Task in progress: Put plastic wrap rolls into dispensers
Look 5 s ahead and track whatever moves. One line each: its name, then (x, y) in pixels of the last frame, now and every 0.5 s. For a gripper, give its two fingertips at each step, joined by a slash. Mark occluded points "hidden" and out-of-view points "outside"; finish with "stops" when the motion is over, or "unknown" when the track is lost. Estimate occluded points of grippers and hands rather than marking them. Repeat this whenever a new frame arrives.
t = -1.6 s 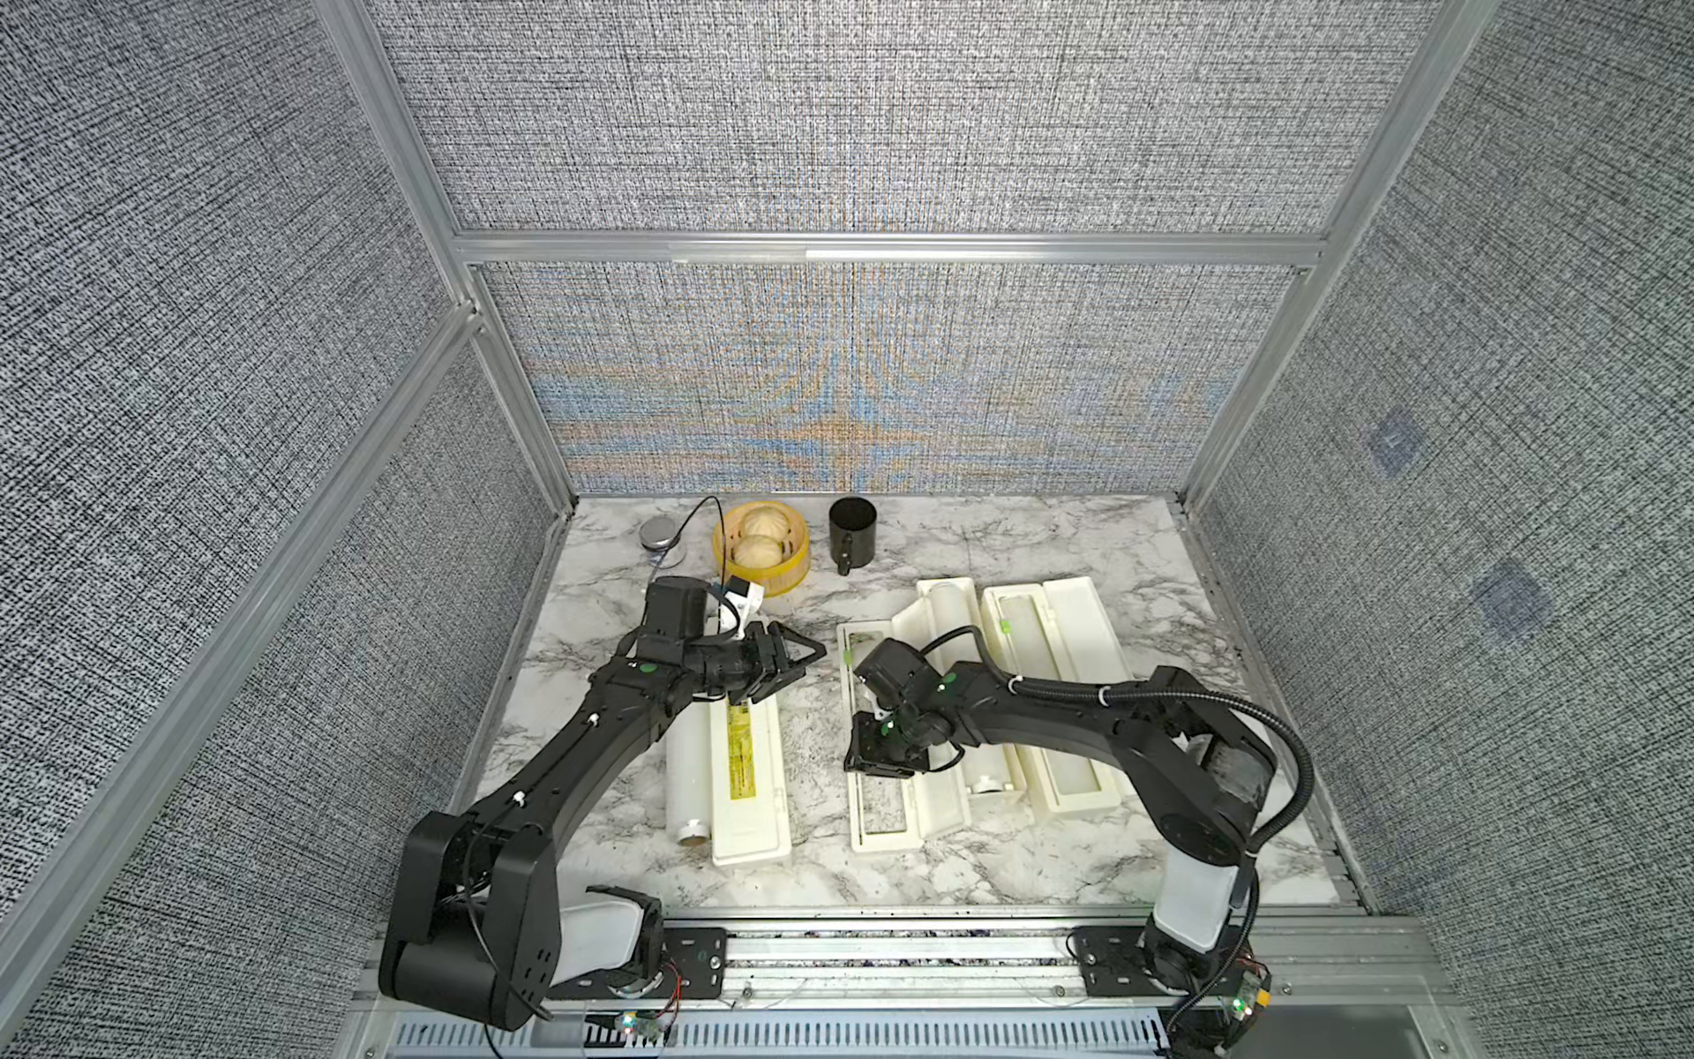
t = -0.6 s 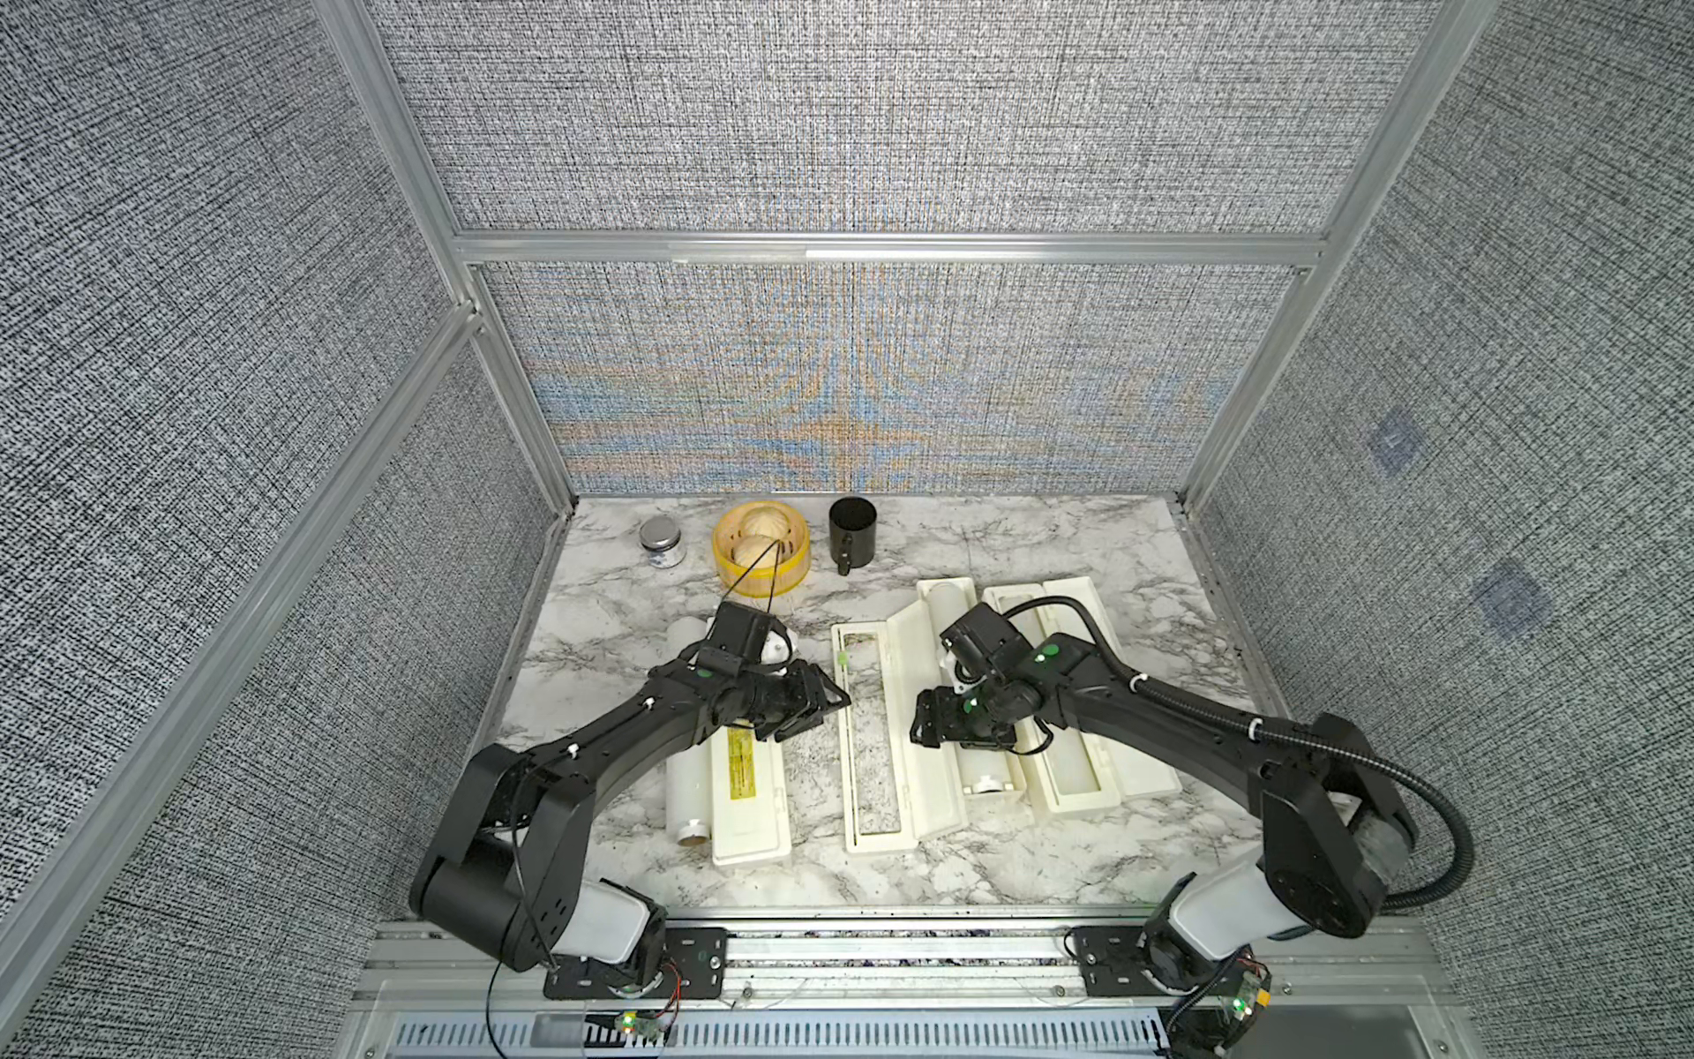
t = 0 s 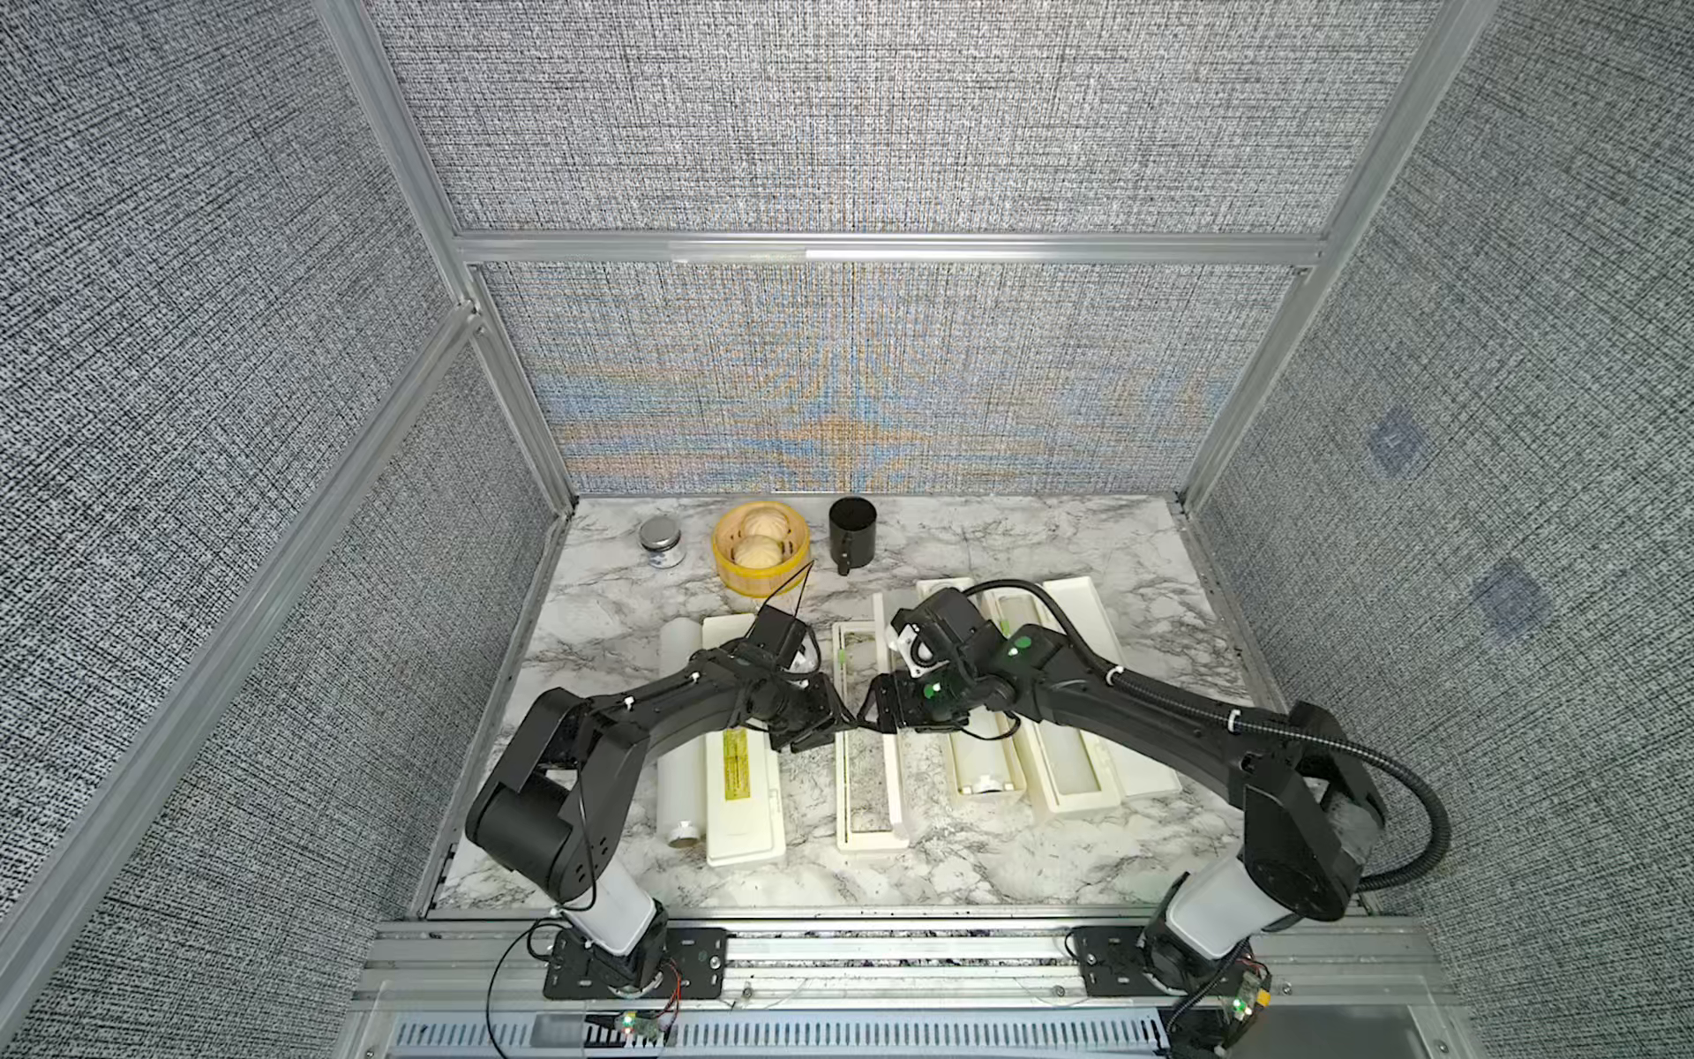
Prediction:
white hinged dispenser lid with yellow label: (868, 728) (868, 730) (868, 731) (868, 731) (879, 714) (913, 675) (963, 677) (970, 675) (943, 677) (925, 686) (921, 686)
white dispenser base tray: (971, 688) (971, 688) (971, 688) (971, 688) (971, 688) (971, 688) (971, 688) (970, 688) (944, 689) (925, 694) (921, 694)
robot's left gripper: (833, 737)/(854, 724) (815, 702)/(836, 691) (775, 699)/(798, 688) (771, 710)/(794, 698) (776, 704)/(797, 692) (795, 682)/(816, 670) (874, 657)/(895, 646) (895, 653)/(917, 640) (895, 661)/(923, 644) (874, 683)/(905, 665) (883, 687)/(908, 670)
robot's right gripper: (859, 721)/(901, 722) (852, 722)/(905, 721) (835, 732)/(899, 730) (835, 750)/(899, 746) (828, 735)/(889, 725) (883, 693)/(945, 683) (949, 694)/(1009, 688) (940, 695)/(998, 691) (904, 699)/(961, 693) (891, 709)/(953, 706) (888, 720)/(950, 718)

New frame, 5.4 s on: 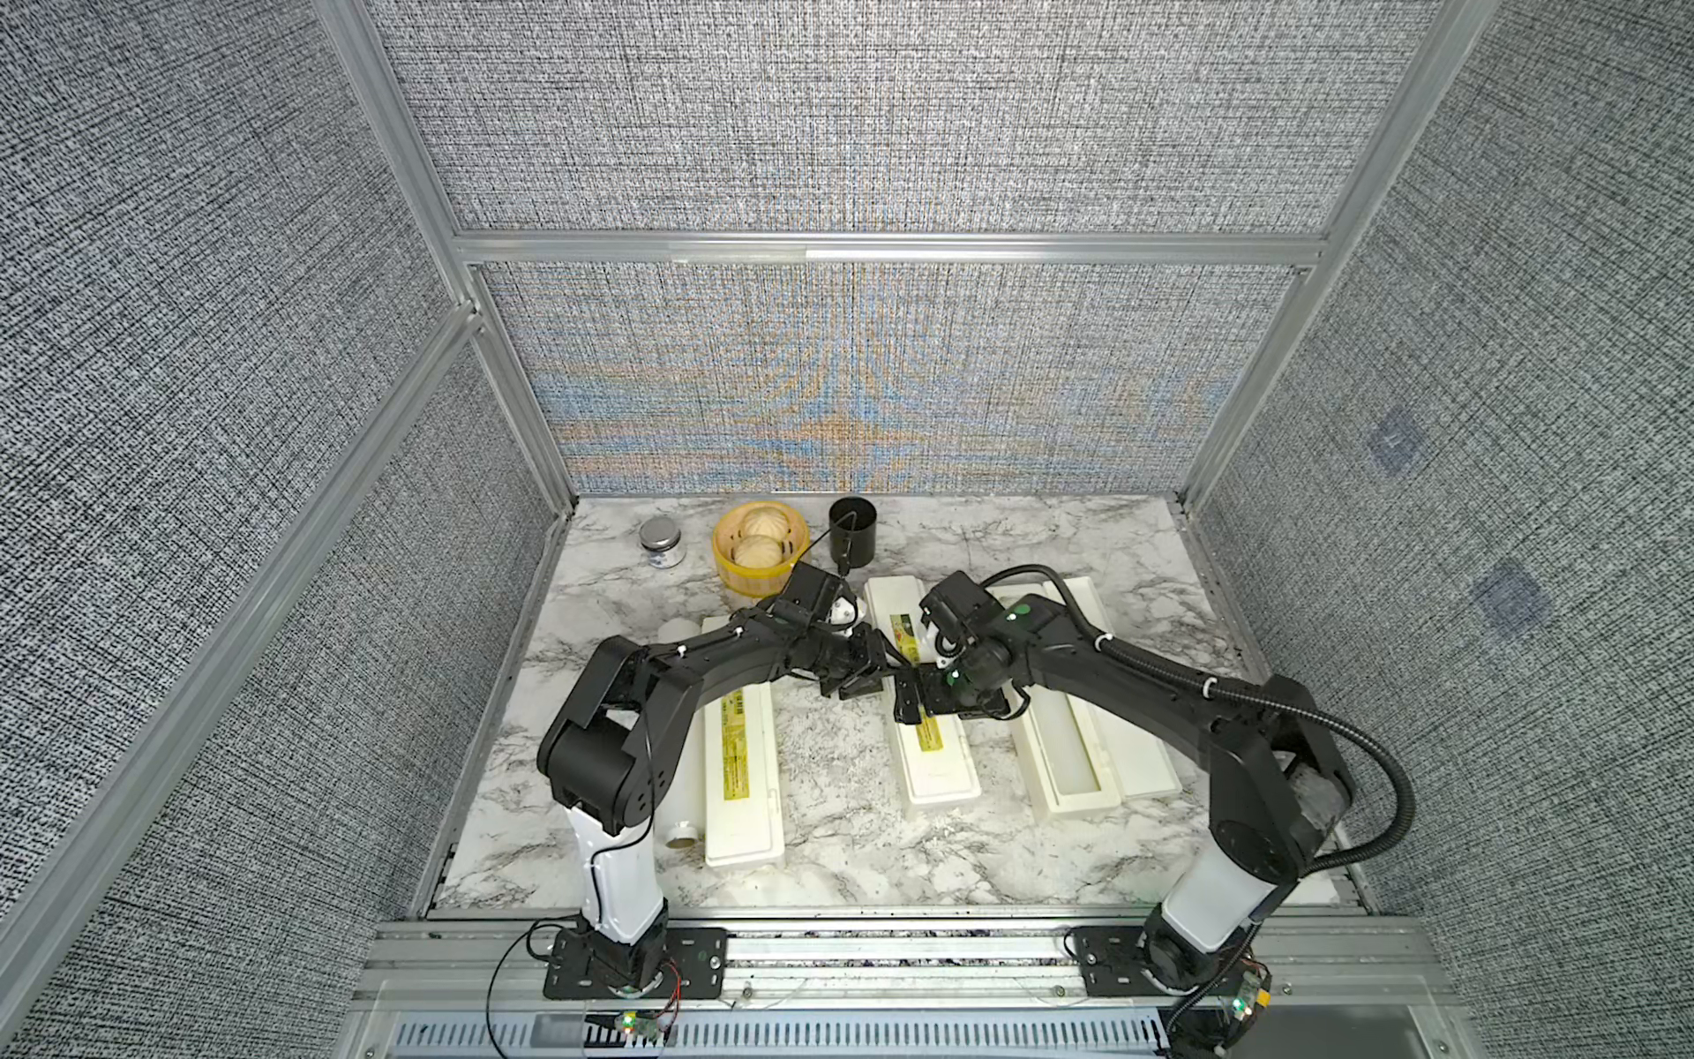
robot's left gripper: (884, 691)/(906, 676) (878, 690)/(902, 673) (880, 729)/(906, 708) (887, 738)/(910, 713) (888, 744)/(911, 716) (892, 744)/(916, 717) (895, 750)/(918, 717) (895, 750)/(919, 723) (894, 753)/(920, 730) (886, 762)/(911, 740) (877, 725)/(906, 702)
robot's right gripper: (897, 717)/(959, 712) (897, 741)/(952, 742) (889, 742)/(944, 746) (886, 757)/(949, 759) (886, 769)/(950, 770) (894, 776)/(961, 769) (888, 778)/(955, 776) (893, 777)/(959, 777) (917, 777)/(977, 785) (908, 779)/(951, 795) (923, 722)/(974, 736)

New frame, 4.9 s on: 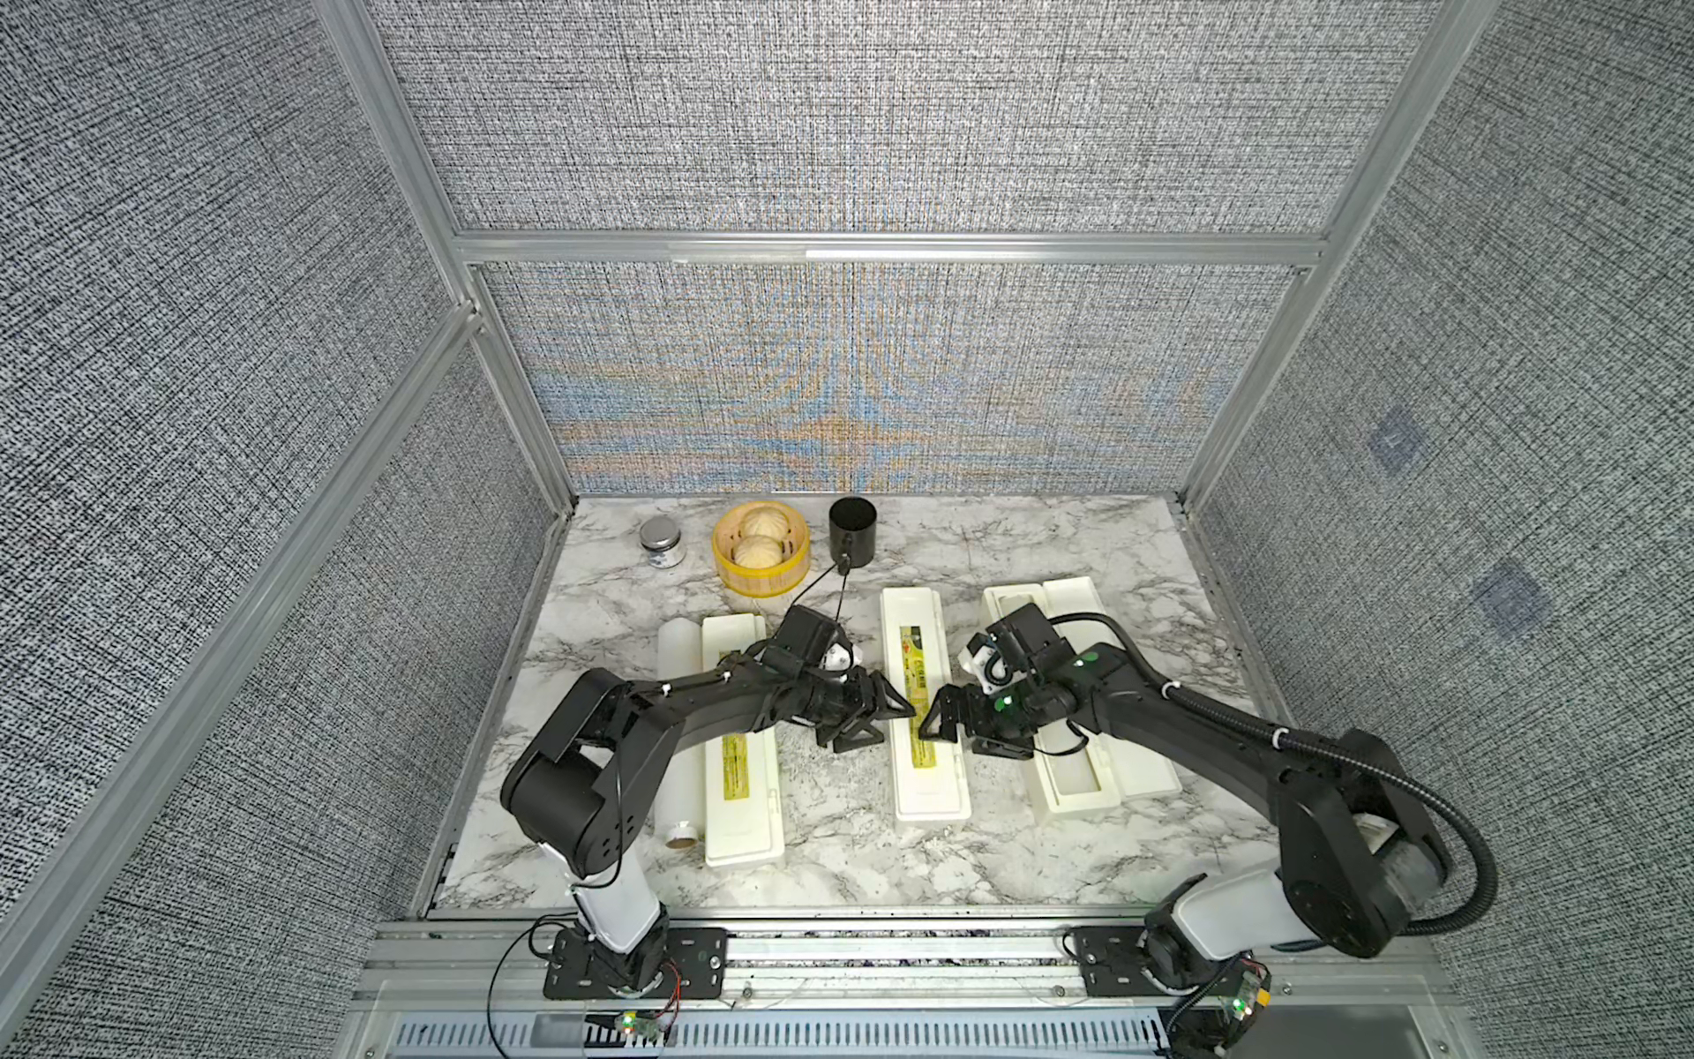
white hinged dispenser lid with yellow label: (921, 702) (921, 702) (921, 702) (921, 702) (919, 702) (917, 702) (918, 704) (921, 704) (942, 702) (948, 704) (961, 704)
robot's left gripper: (882, 737)/(911, 713) (878, 671)/(906, 647) (886, 665)/(907, 646) (872, 663)/(899, 638) (852, 676)/(880, 651) (847, 691)/(875, 667) (865, 689)/(890, 665) (884, 682)/(908, 659) (880, 693)/(905, 671) (888, 722)/(910, 702) (898, 725)/(919, 704)
robot's right gripper: (920, 735)/(971, 749) (911, 666)/(957, 681) (906, 650)/(938, 663) (907, 651)/(957, 661) (891, 707)/(953, 707) (881, 720)/(945, 717) (881, 714)/(943, 716) (896, 716)/(961, 712) (946, 713)/(1011, 721) (931, 720)/(997, 722) (912, 712)/(975, 713)

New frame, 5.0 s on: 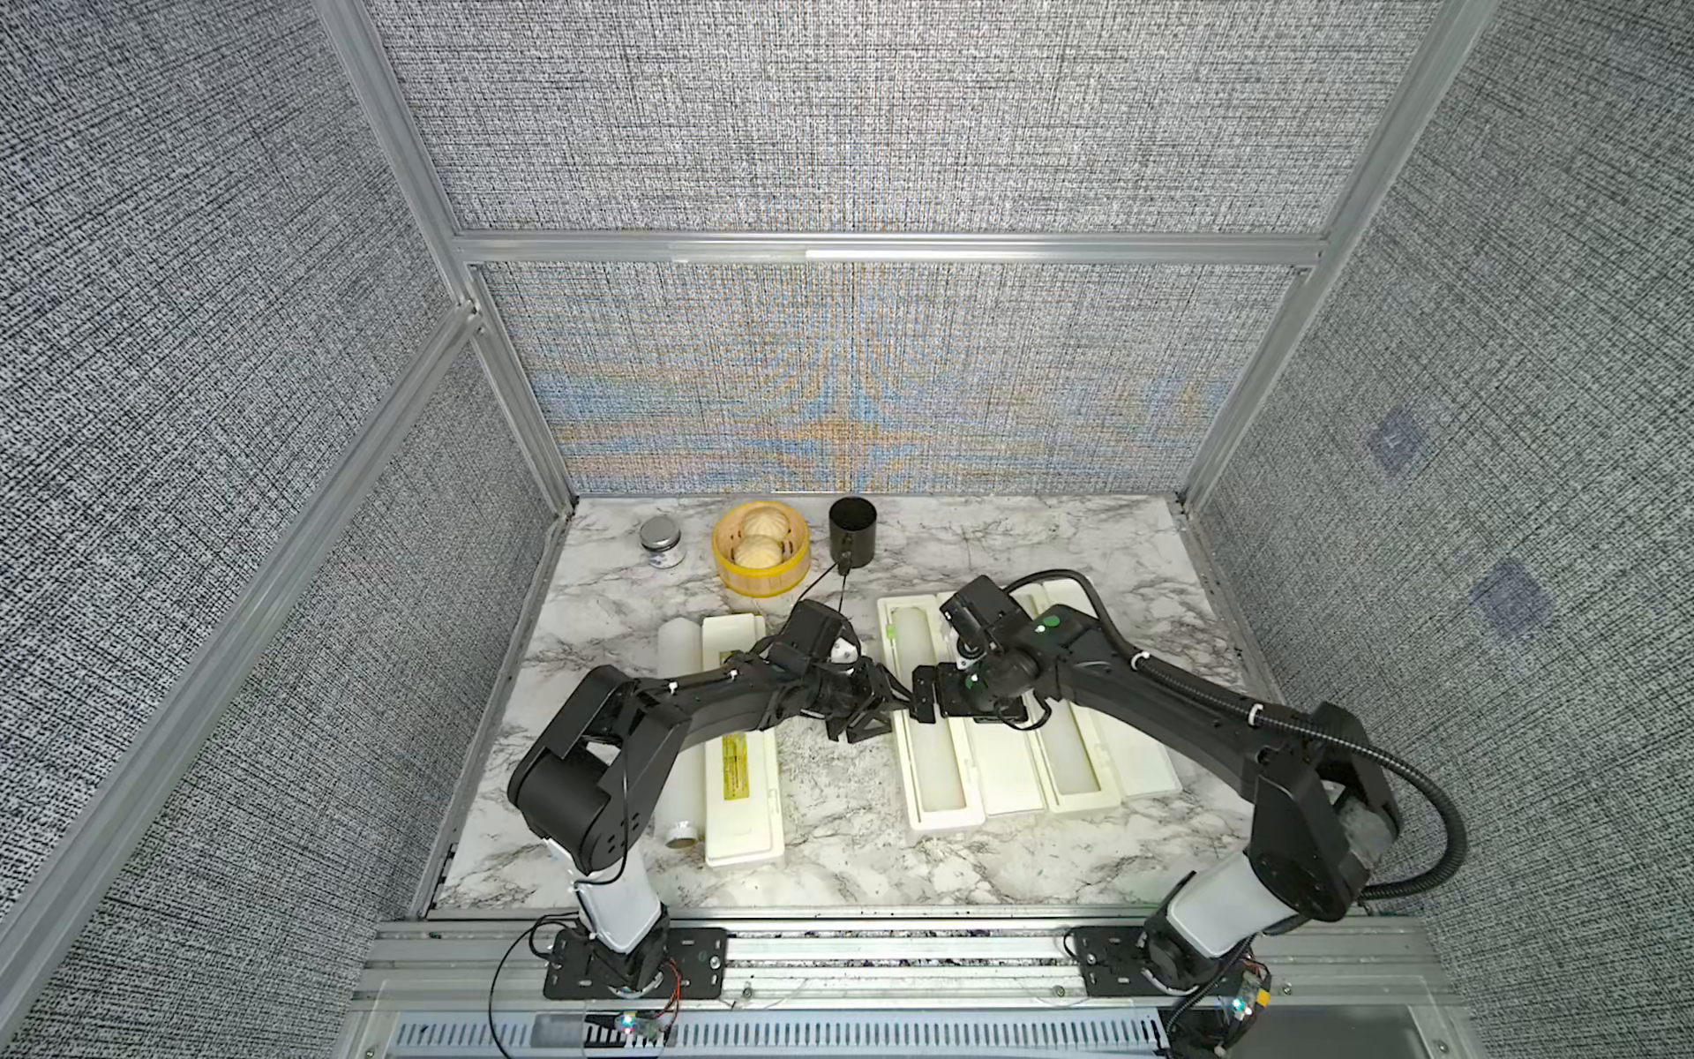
white hinged dispenser lid with yellow label: (741, 733) (741, 733) (744, 733) (772, 732) (791, 725) (791, 725) (802, 723) (848, 674) (858, 658) stops
white dispenser base tray: (741, 741) (741, 741) (744, 741) (772, 738) (791, 733) (791, 733) (799, 731) (826, 687) (831, 669) stops
robot's left gripper: (898, 725)/(919, 704) (803, 689)/(836, 667) (694, 737)/(742, 714) (751, 750)/(789, 723) (711, 727)/(752, 698) (673, 750)/(712, 714) (679, 738)/(717, 702) (722, 658)/(751, 623) (770, 605)/(781, 574) (781, 589)/(781, 559) (781, 583)/(778, 557)
robot's right gripper: (912, 712)/(975, 713) (871, 710)/(936, 700) (820, 728)/(884, 713) (817, 730)/(880, 713) (778, 740)/(838, 712) (768, 758)/(828, 726) (785, 765)/(837, 737) (808, 712)/(857, 705) (826, 694)/(855, 696) (821, 693)/(838, 702) (816, 689)/(836, 696)

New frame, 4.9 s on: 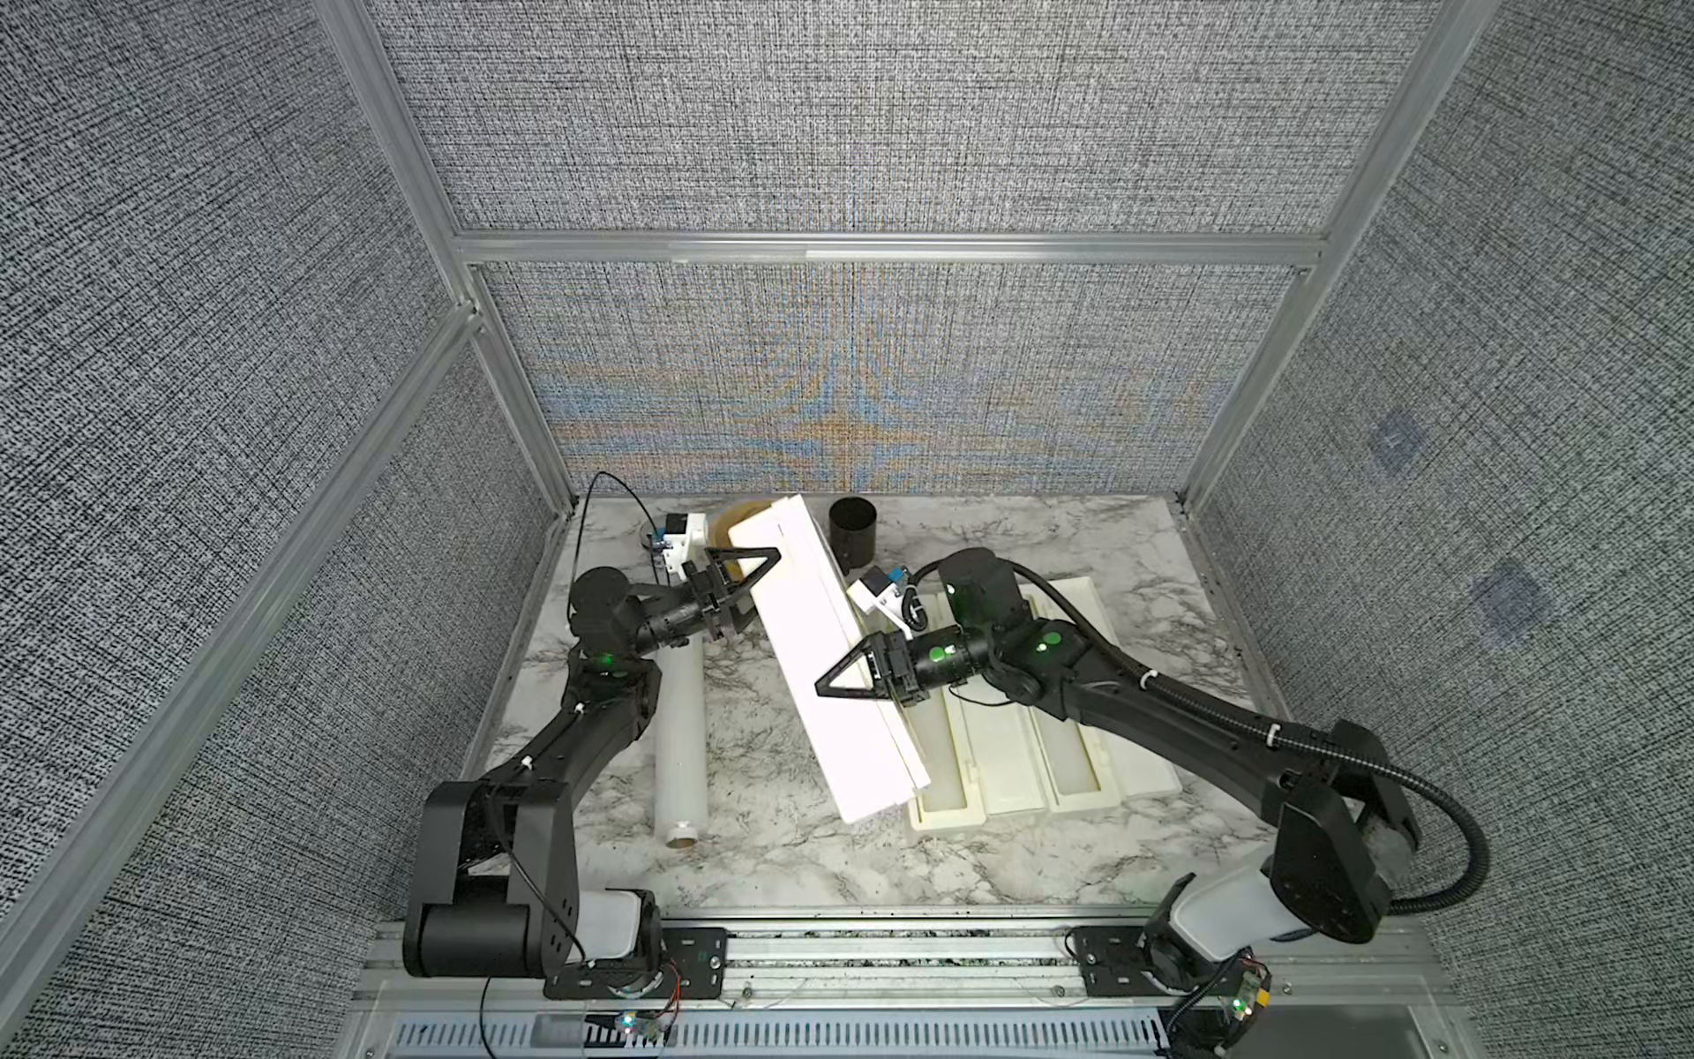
white hinged dispenser lid with yellow label: (847, 654) (855, 675) (881, 670) (889, 667) (892, 688) (852, 710) (847, 726) (847, 727) (837, 741) stops
white dispenser base tray: (823, 662) (826, 686) (818, 688) (813, 686) (791, 707) (762, 704) (763, 708) (764, 711) (760, 703) stops
robot's left gripper: (781, 582)/(778, 556) (789, 602)/(787, 577) (794, 603)/(788, 578) (788, 599)/(783, 575) (758, 623)/(771, 598) (721, 628)/(734, 601) (720, 634)/(733, 605) (719, 639)/(733, 609) (709, 632)/(722, 601) stops
robot's right gripper: (817, 688)/(836, 695) (812, 669)/(834, 677) (831, 657)/(841, 673) (845, 648)/(866, 664) (844, 675)/(891, 680) (807, 700)/(863, 705) (815, 708)/(878, 707) (822, 689)/(886, 690) (807, 728)/(869, 716) (799, 726)/(859, 705) (812, 690)/(876, 672)

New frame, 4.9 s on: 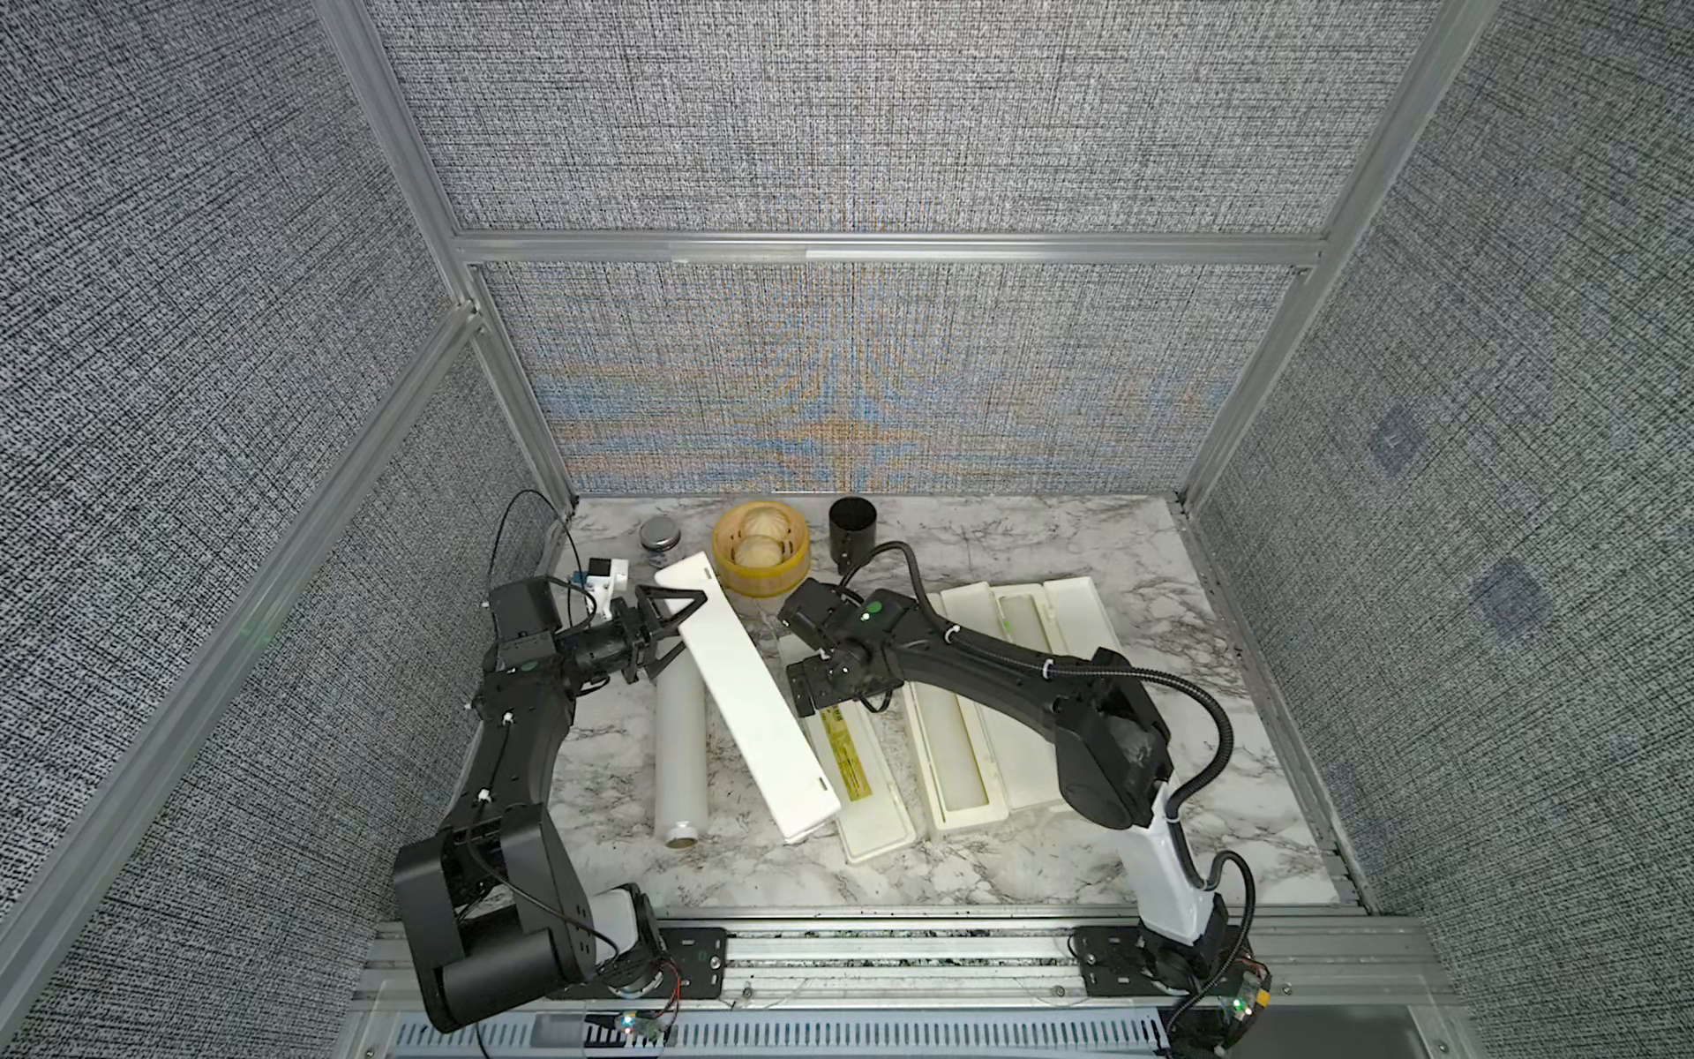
white dispenser base tray: (746, 696) (790, 702) (812, 699) (825, 694) (817, 704) (798, 725) stops
plastic wrap roll: (680, 731) (680, 731) (680, 731) (680, 731) (680, 731) (680, 731) (680, 731) (680, 731) (680, 731) (685, 724) (728, 707)
robot's left gripper: (696, 631)/(704, 598) (752, 635)/(763, 606) (784, 624)/(794, 597) (787, 616)/(795, 585) (723, 603)/(749, 568) (635, 696)/(689, 655) (627, 734)/(685, 693) (653, 748)/(707, 711) (657, 743)/(711, 730) (665, 737)/(709, 727) (695, 703)/(739, 685)
robot's right gripper: (806, 697)/(868, 679) (849, 647)/(894, 650) (790, 661)/(806, 670) (798, 660)/(799, 660) (785, 663)/(786, 663) (748, 704)/(750, 704) (769, 701)/(776, 701) (771, 683)/(804, 685) (819, 681)/(849, 688) (832, 677)/(860, 686) (845, 675)/(872, 685)

